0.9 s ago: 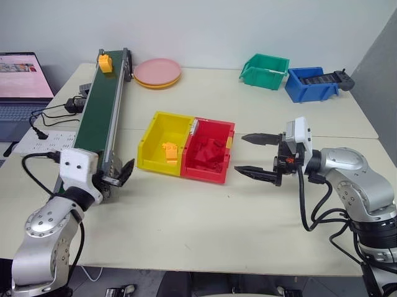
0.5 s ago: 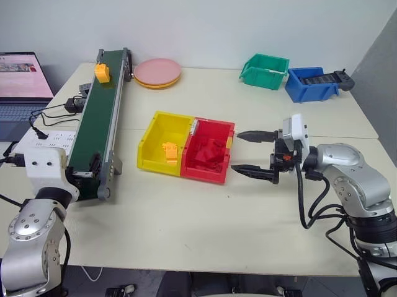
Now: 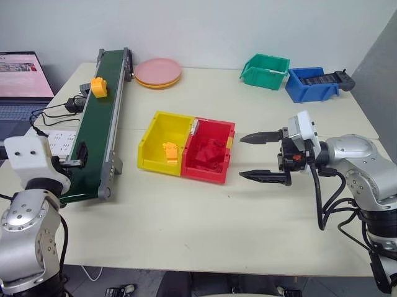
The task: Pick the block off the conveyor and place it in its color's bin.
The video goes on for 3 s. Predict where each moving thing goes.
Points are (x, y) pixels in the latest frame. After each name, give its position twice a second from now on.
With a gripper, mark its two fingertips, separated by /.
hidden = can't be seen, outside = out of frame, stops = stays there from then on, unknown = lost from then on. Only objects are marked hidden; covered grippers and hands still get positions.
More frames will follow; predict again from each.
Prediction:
yellow toy block: (99, 87) (92, 105) (86, 125) (82, 147) (95, 152) (142, 118) (160, 121)
left gripper: (42, 146)/(83, 142) (46, 143)/(85, 141) (56, 141)/(92, 140) (69, 148)/(93, 147) (85, 148)/(105, 148) (134, 114)/(156, 116) (153, 117)/(172, 120)
right gripper: (239, 173)/(239, 140) (236, 175)/(236, 141) (233, 178)/(233, 143) (233, 179)/(233, 145) (236, 180)/(234, 145) (241, 177)/(240, 140) (242, 160)/(246, 123)

